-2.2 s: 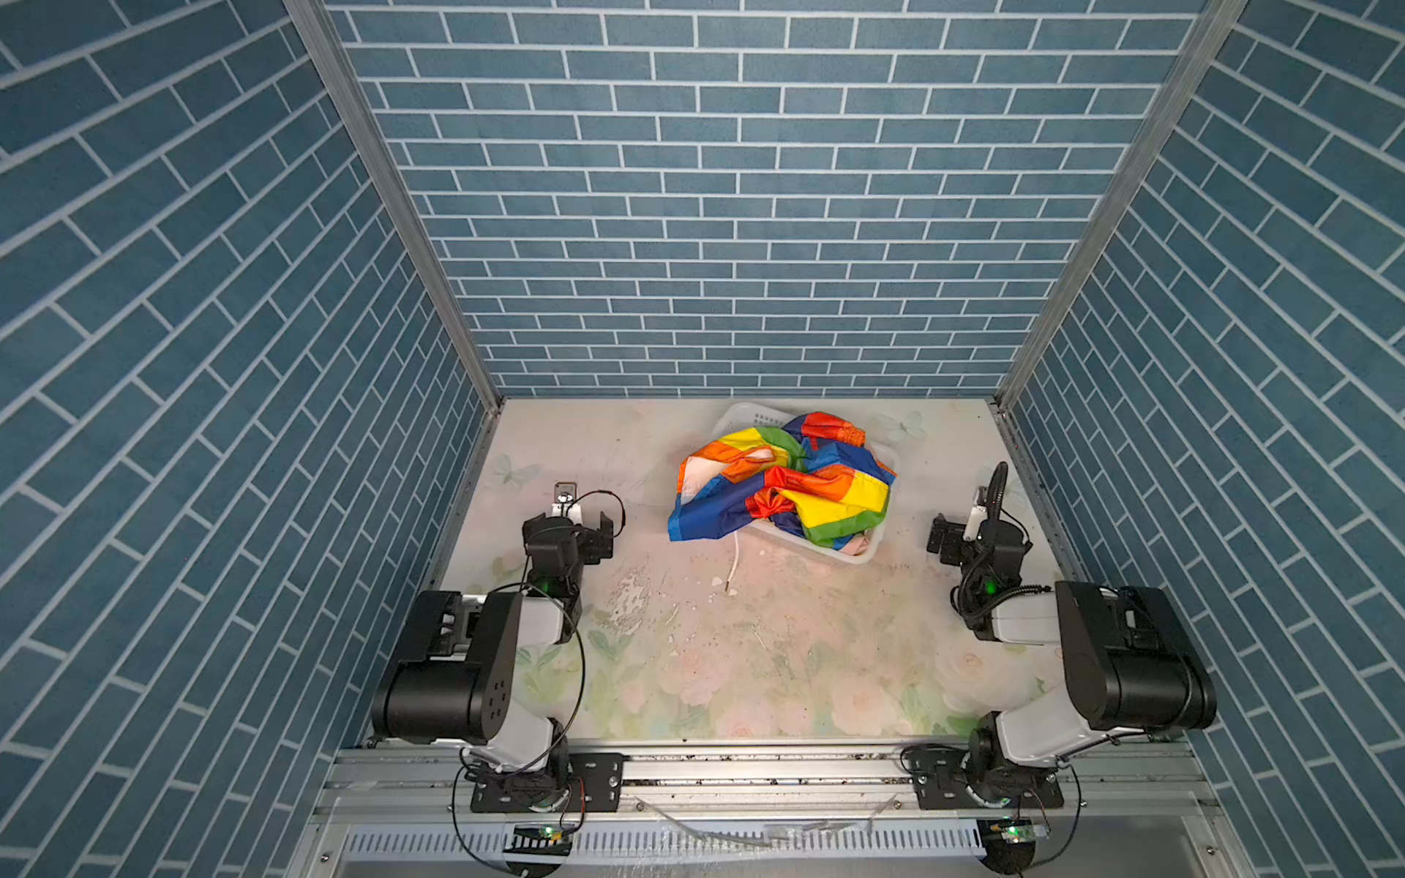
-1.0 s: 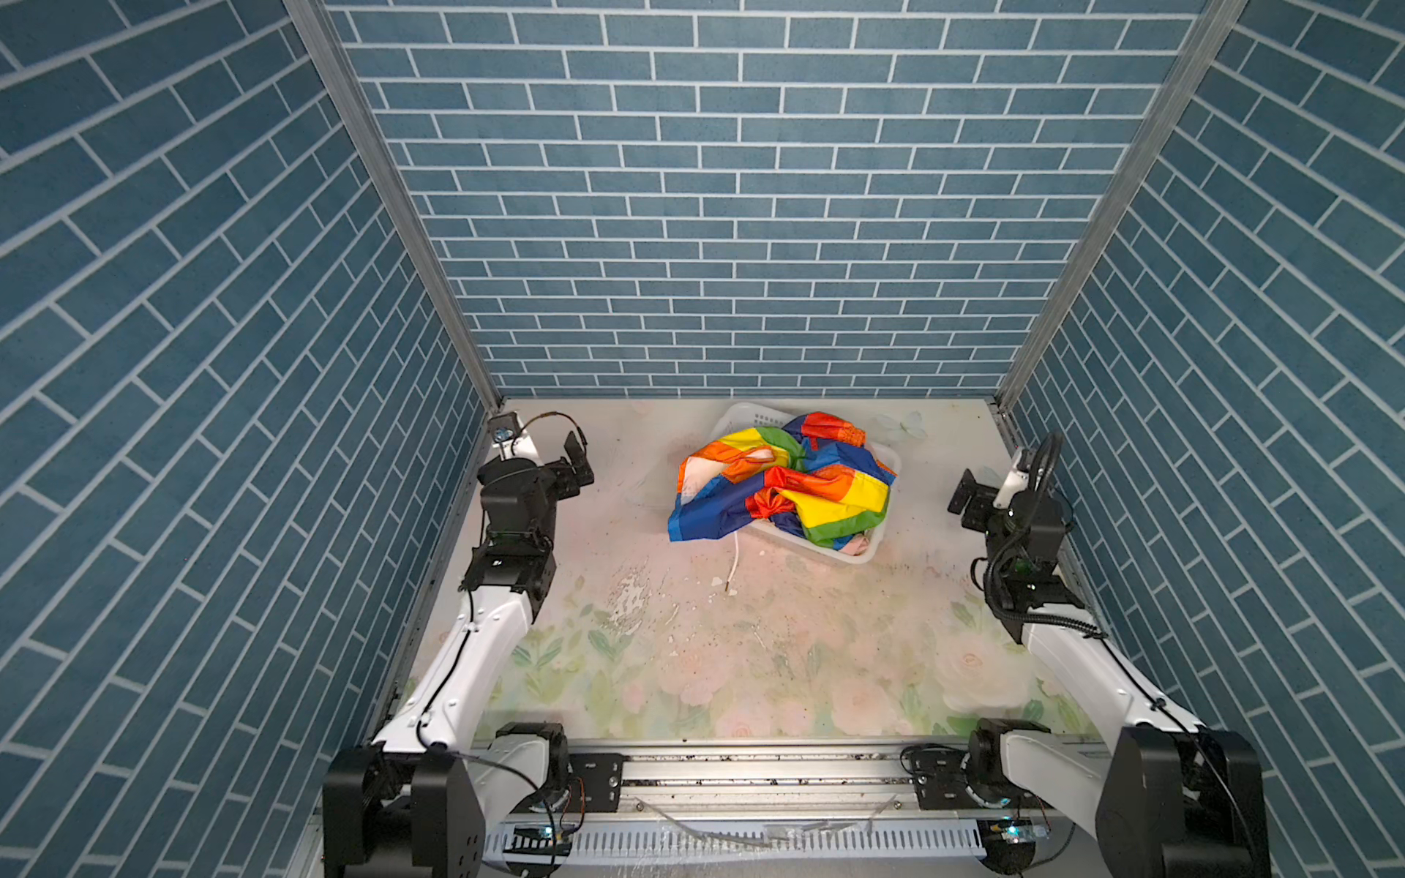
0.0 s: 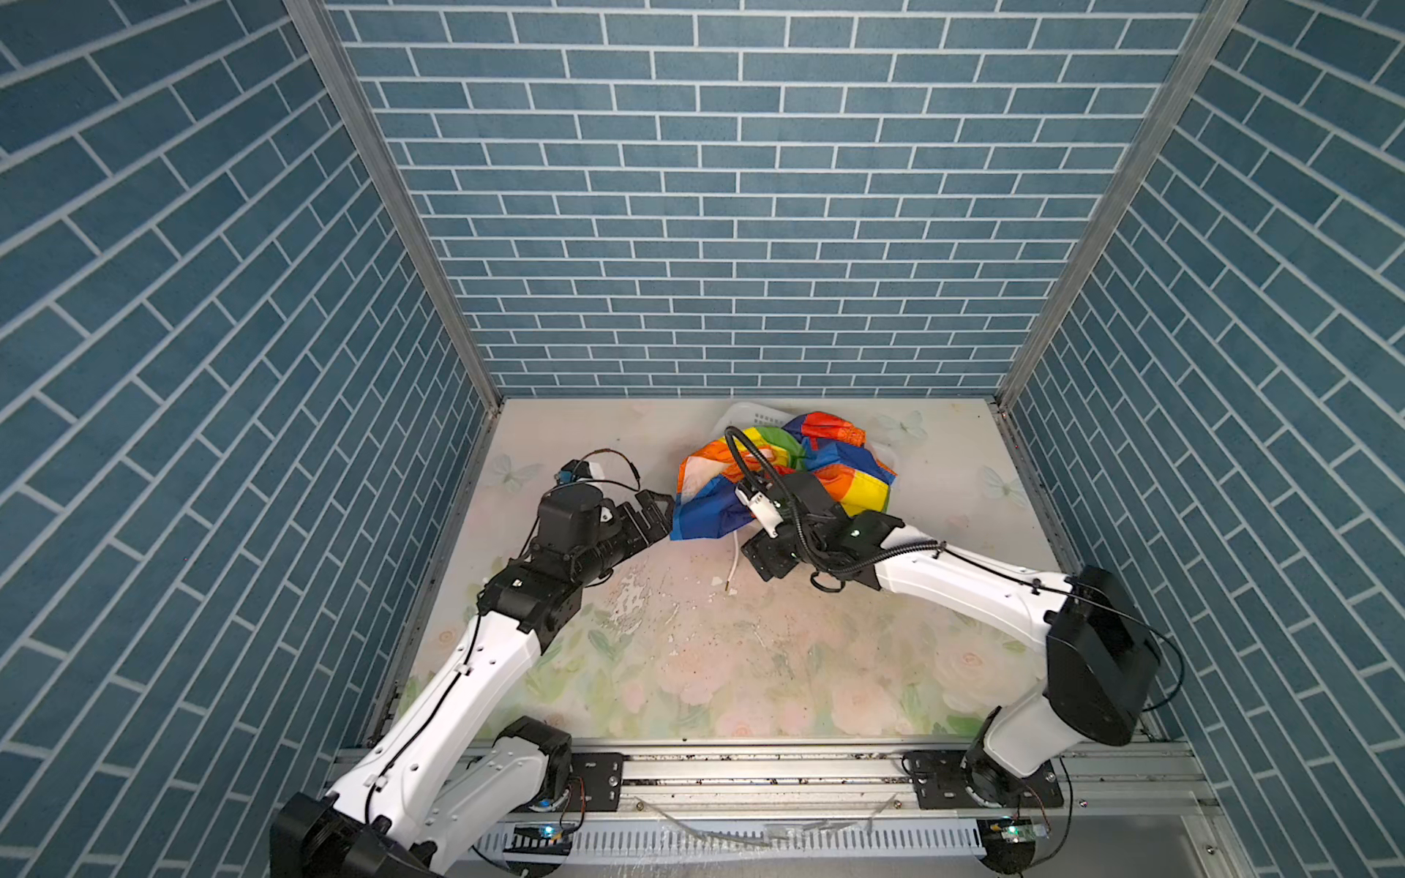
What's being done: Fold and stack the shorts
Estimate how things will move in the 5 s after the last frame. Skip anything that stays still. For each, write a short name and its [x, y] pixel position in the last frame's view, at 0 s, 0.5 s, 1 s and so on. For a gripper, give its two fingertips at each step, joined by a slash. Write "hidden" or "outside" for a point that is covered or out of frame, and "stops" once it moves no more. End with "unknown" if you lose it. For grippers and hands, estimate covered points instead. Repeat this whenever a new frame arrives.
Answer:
rainbow striped shorts: [786, 483] [786, 479] [876, 457] [946, 443] [946, 443] [946, 443] [915, 428] [829, 468] [808, 497] [799, 493] [797, 492]
white plastic basket: [801, 483] [804, 481] [898, 463] [968, 459] stops
pink shorts: hidden hidden [900, 470] [973, 463] stops
robot's left gripper: [630, 527]/[673, 501] [622, 538]/[666, 513] [678, 517]/[724, 500] [732, 507]/[783, 498] [733, 504]/[789, 507] [734, 511]/[791, 518] [717, 497]/[775, 507] [609, 469]/[667, 457] [654, 534]/[704, 519] [734, 515]/[778, 492] [755, 514]/[794, 493]
robot's right gripper: [745, 550]/[778, 520] [745, 532]/[762, 516] [828, 482]/[834, 478] [890, 453]/[899, 452] [909, 424]/[965, 426] [961, 481]/[1000, 504] [951, 392]/[952, 393] [745, 389]/[785, 388] [784, 480]/[827, 482] [842, 563]/[889, 569] [852, 569]/[900, 576]

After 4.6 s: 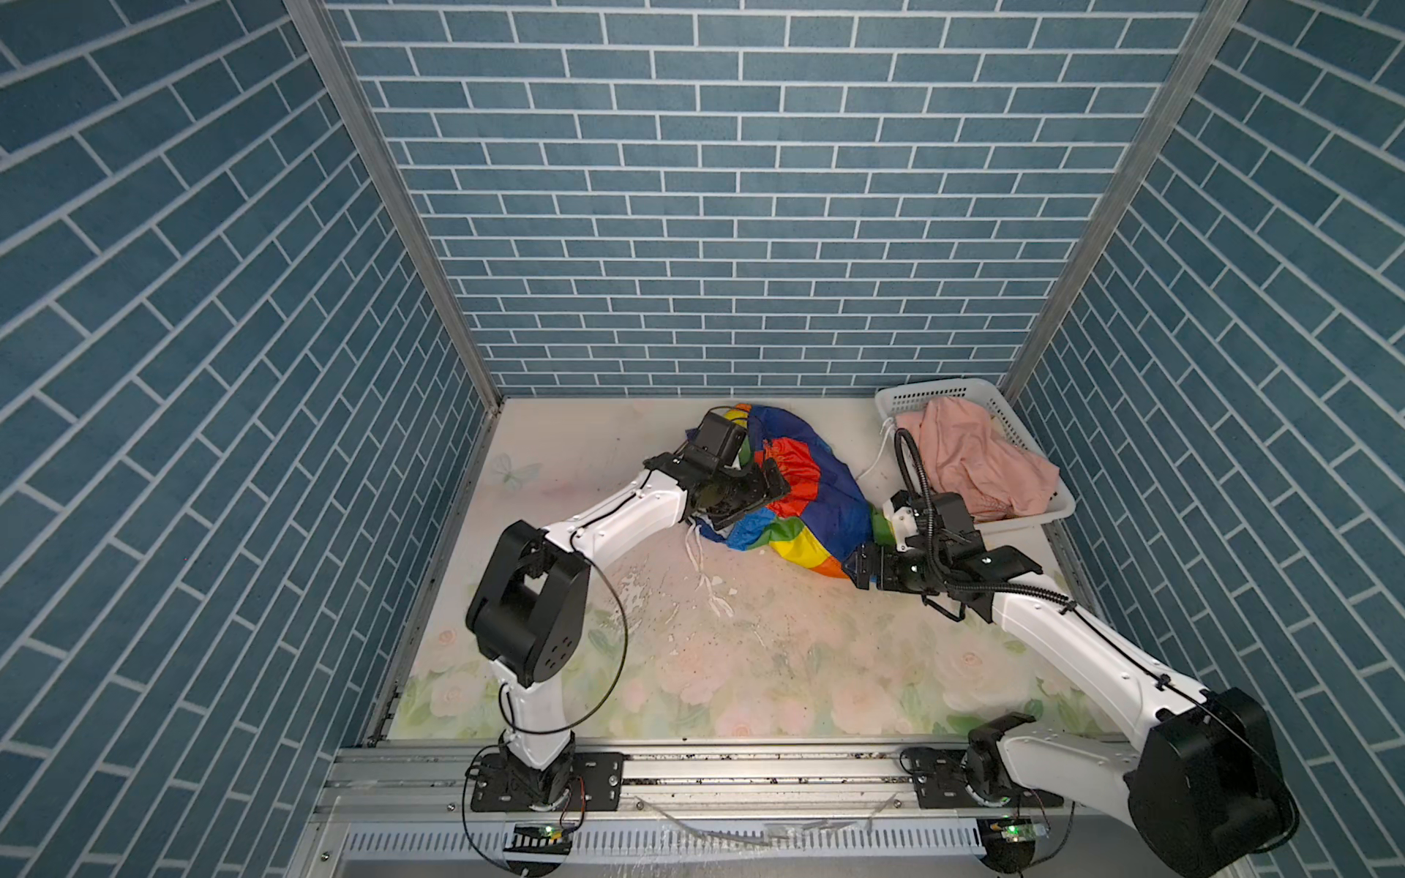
rainbow striped shorts: [797, 492] [797, 492] [795, 490] [765, 478] [733, 474] [720, 471] [720, 446] [716, 375] [745, 360] [732, 446] [776, 340]
robot's left gripper: [746, 513]/[789, 490] [754, 514]/[787, 495] [761, 503]/[764, 501] [701, 418]/[703, 416] [643, 430]/[645, 429] [627, 424]/[628, 423] [575, 401]/[577, 399] [585, 297]/[586, 295] [544, 210]/[545, 208] [602, 293]/[604, 291] [606, 239]/[606, 236]
robot's right gripper: [844, 566]/[891, 571] [855, 569]/[902, 576] [864, 573]/[911, 583] [868, 565]/[916, 575] [840, 538]/[882, 558] [844, 537]/[862, 549] [863, 433]/[864, 433] [895, 330]/[896, 331] [1052, 288]/[1054, 288] [924, 321]/[925, 321] [971, 243]/[972, 244]

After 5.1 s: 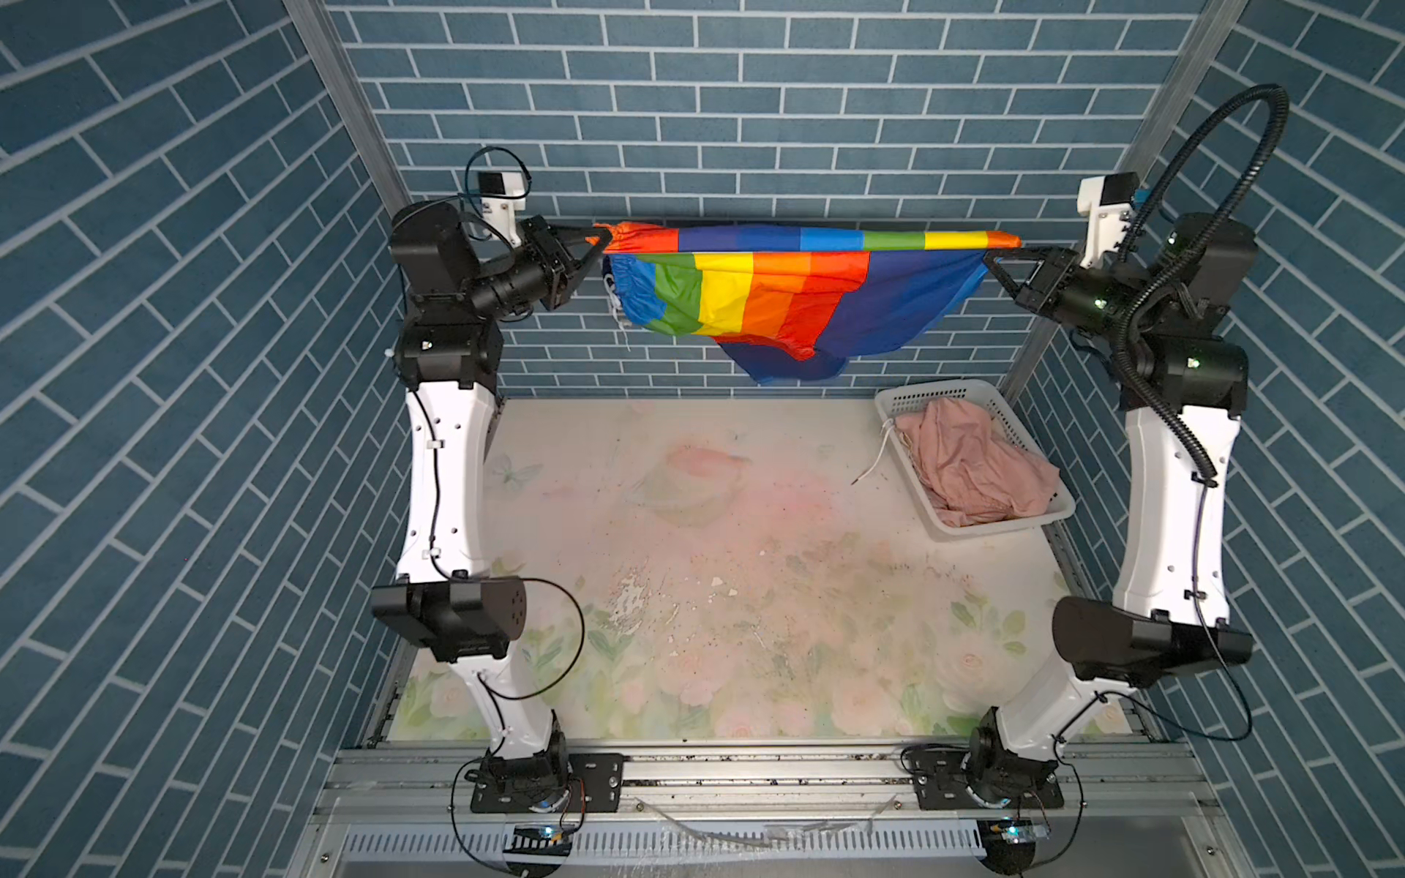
rainbow striped shorts: [795, 290] [727, 456] [735, 526] [738, 533] [737, 533] [727, 534] [737, 539] [747, 544] [752, 557] [757, 572] [761, 586]
robot's left gripper: [599, 236]/[599, 234] [592, 514]/[592, 511] [563, 592]/[584, 543] [611, 483]/[641, 444] [632, 483]/[661, 448] [607, 490]/[634, 453] [621, 501]/[655, 471] [661, 509]/[703, 485] [669, 560]/[713, 535] [633, 509]/[680, 490] [594, 481]/[638, 474]
robot's right gripper: [992, 255]/[993, 256] [879, 507]/[880, 508] [870, 552]/[909, 572] [839, 414]/[876, 431] [798, 386]/[825, 393] [788, 454]/[801, 458] [837, 492]/[840, 492] [825, 458]/[855, 469] [824, 473]/[825, 474] [867, 532]/[873, 534] [842, 415]/[879, 428]

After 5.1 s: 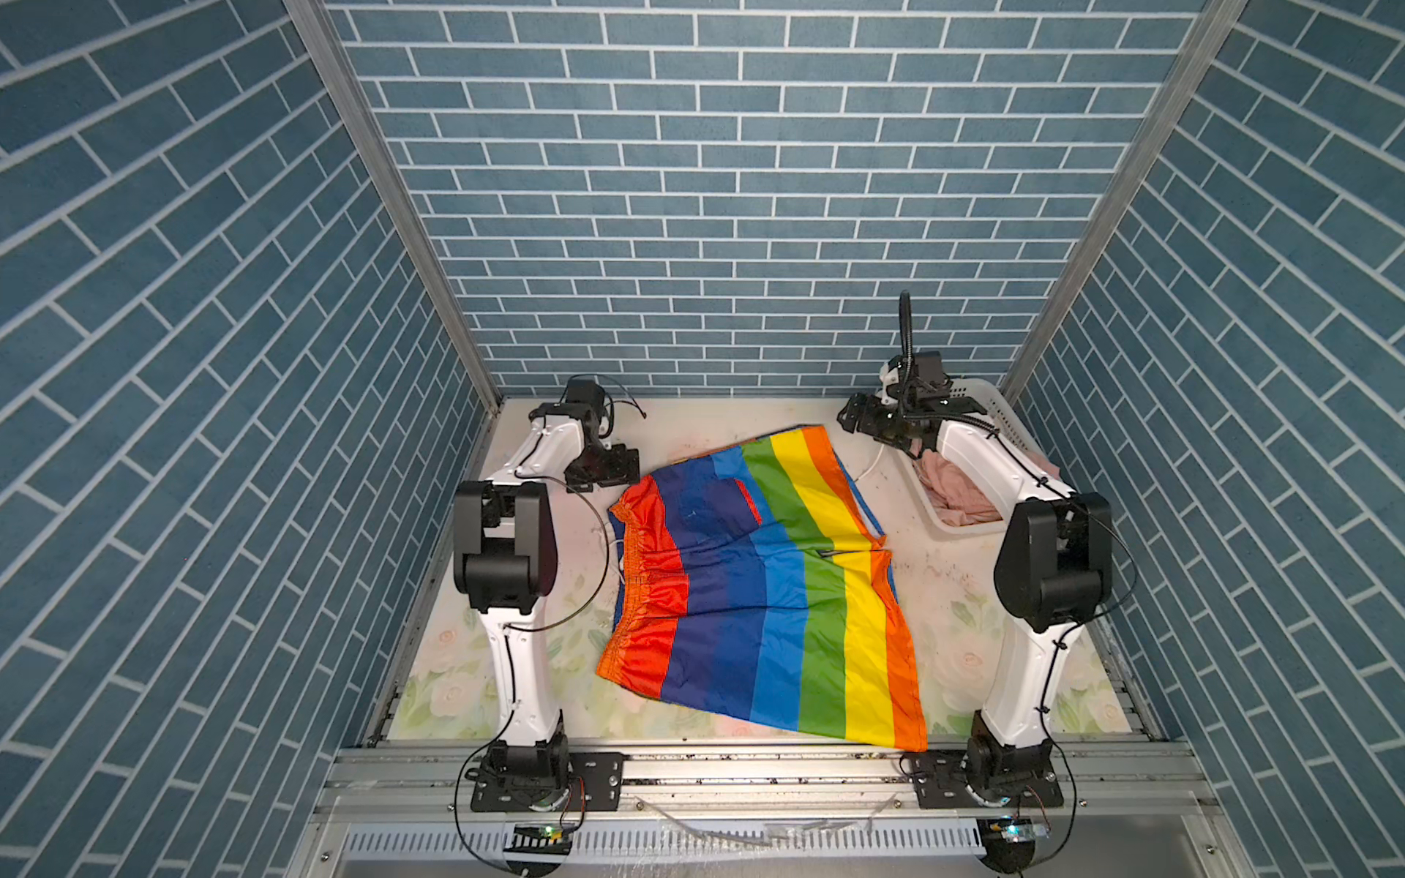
rainbow striped shorts: [762, 588] [762, 588] [762, 588] [762, 588] [762, 588] [760, 587] [758, 585] [756, 583] [753, 579] [751, 531] [747, 510]
robot's left gripper: [596, 488]/[639, 481] [612, 511]/[645, 506] [605, 517]/[639, 512] [612, 514]/[632, 511] [625, 510]/[627, 510] [619, 507]/[622, 507] [618, 498]/[620, 498] [618, 498]/[620, 498] [618, 498]/[620, 498] [615, 441]/[618, 441] [619, 399]/[621, 399]
robot's right gripper: [837, 418]/[874, 431] [827, 438]/[863, 452] [823, 442]/[859, 456] [823, 441]/[859, 455] [828, 428]/[864, 443] [810, 417]/[844, 428] [795, 415]/[821, 425] [799, 422]/[815, 429] [803, 427]/[804, 428] [842, 354]/[843, 354] [863, 346]/[863, 346]

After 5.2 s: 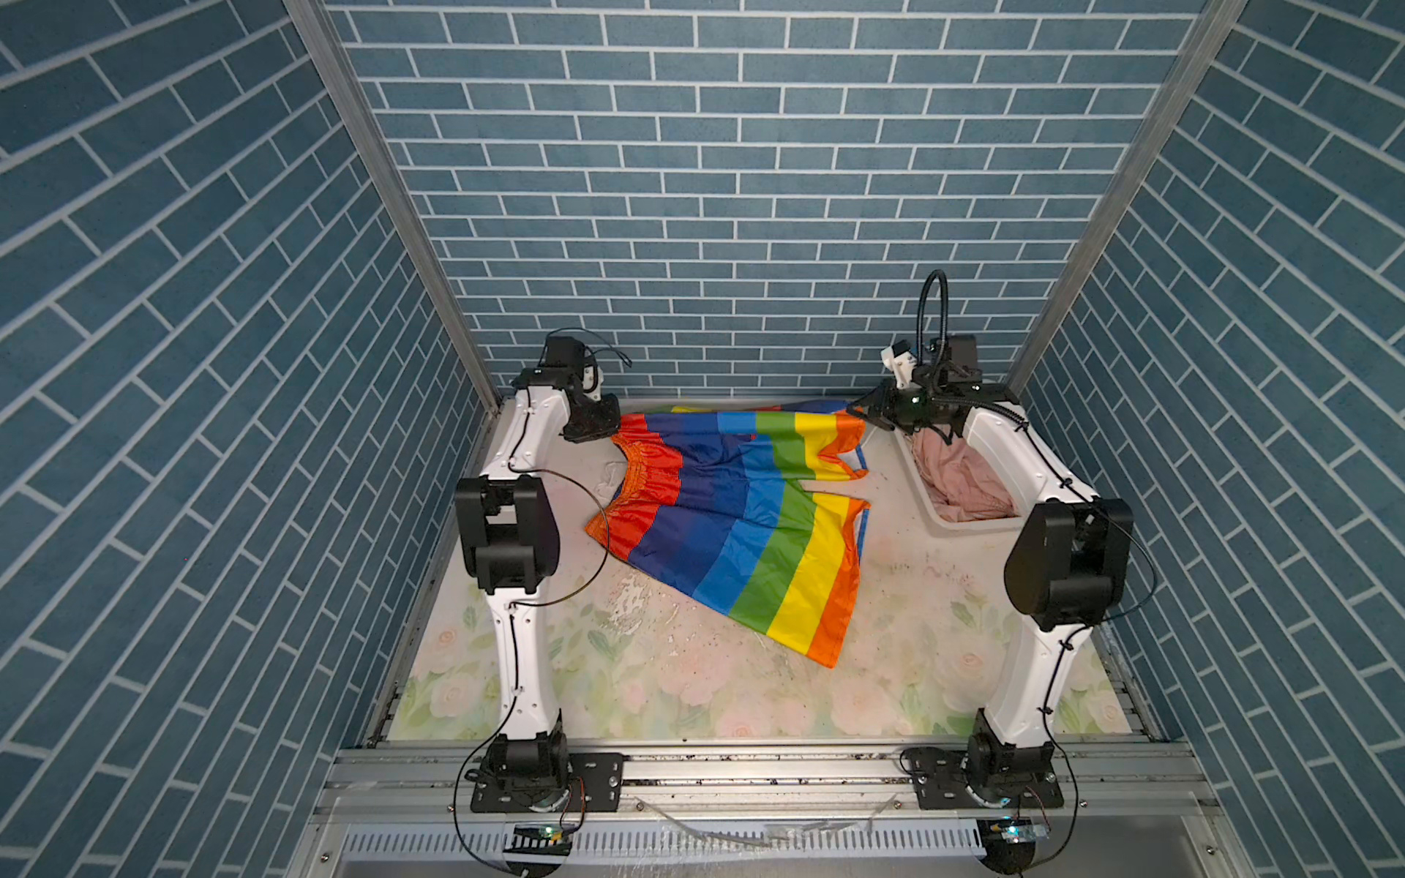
rainbow striped shorts: [744, 516] [740, 535] [737, 550] [737, 552] [752, 547] [753, 547] [753, 547] [745, 548] stops
robot's left gripper: [611, 430]/[614, 429] [596, 466]/[604, 462] [571, 514]/[599, 496] [587, 530]/[615, 490] [613, 523]/[614, 475] [624, 521]/[619, 477] [626, 515]/[624, 501] [621, 444]/[621, 442] [604, 520]/[604, 518] [594, 558]/[595, 556] [600, 548]/[600, 545]
robot's right gripper: [850, 408]/[850, 408] [856, 496]/[857, 497] [826, 619]/[826, 619] [835, 597]/[835, 597] [856, 572]/[857, 572] [857, 572]/[857, 572] [859, 570]/[860, 570] [863, 540]/[863, 540] [841, 626]/[842, 626] [826, 596]/[827, 596] [835, 541]/[836, 541]

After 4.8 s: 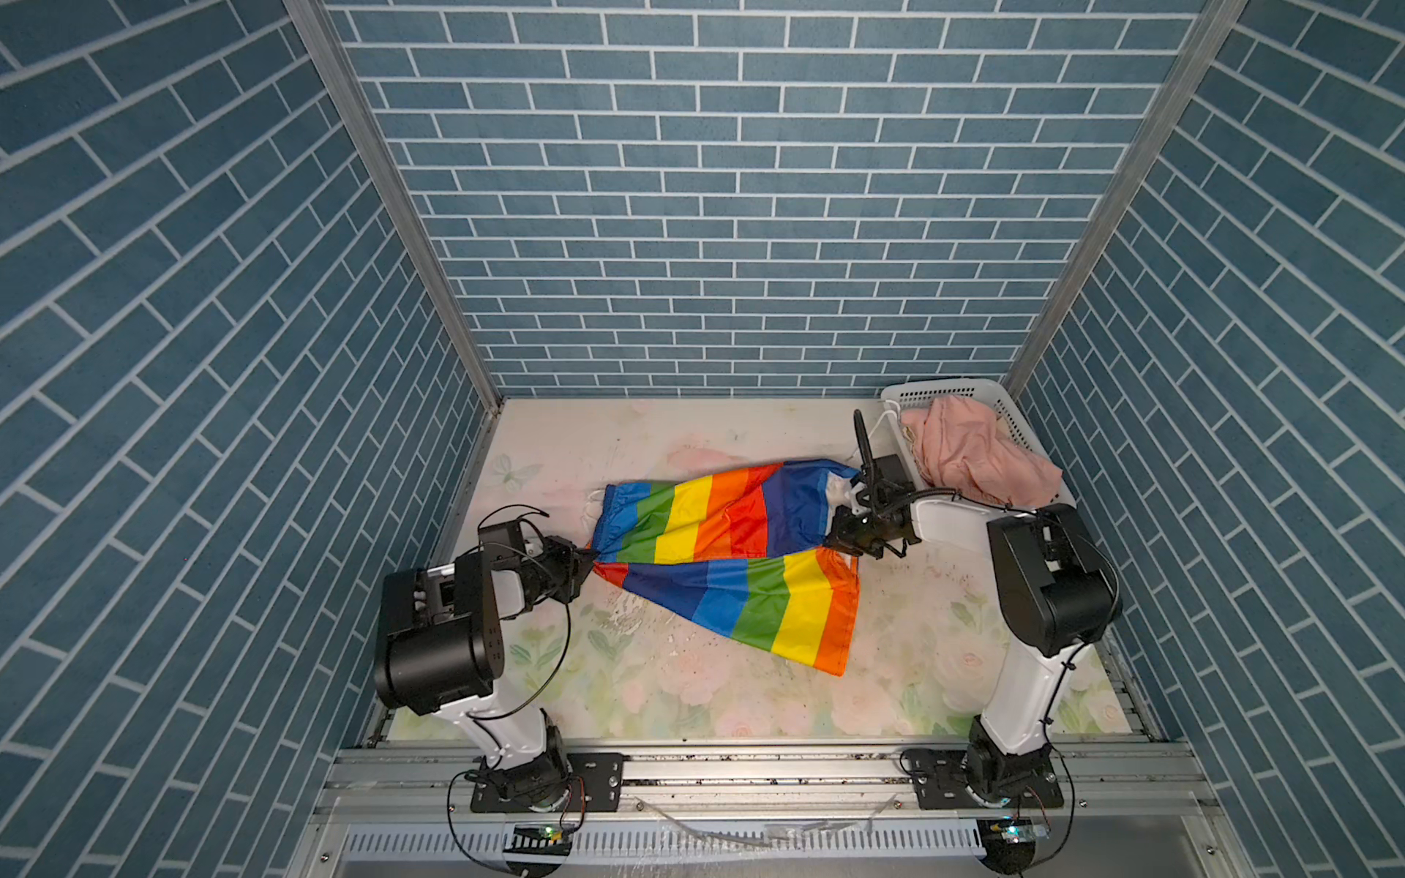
rainbow striped shorts: [738, 558] [738, 551] [734, 559] [734, 558] [735, 547] [736, 529] [737, 509] [738, 494] [739, 503] [740, 512] [736, 517]
robot's left gripper: [598, 556]/[598, 554] [598, 534]/[598, 532] [597, 528]/[597, 526] [596, 529]/[596, 526] [594, 531]/[594, 528] [606, 535]/[606, 533] [613, 531]/[612, 529] [613, 532]/[613, 530] [613, 531]/[613, 528] [607, 512]/[607, 510] [599, 529]/[599, 525]
robot's right gripper: [826, 545]/[827, 545] [827, 555]/[828, 555] [808, 635]/[833, 635] [841, 539]/[884, 559] [845, 523]/[846, 524] [823, 419]/[838, 425] [835, 479]/[871, 487] [835, 520]/[861, 523] [840, 518]/[842, 518] [838, 561]/[839, 561] [837, 588]/[838, 588]

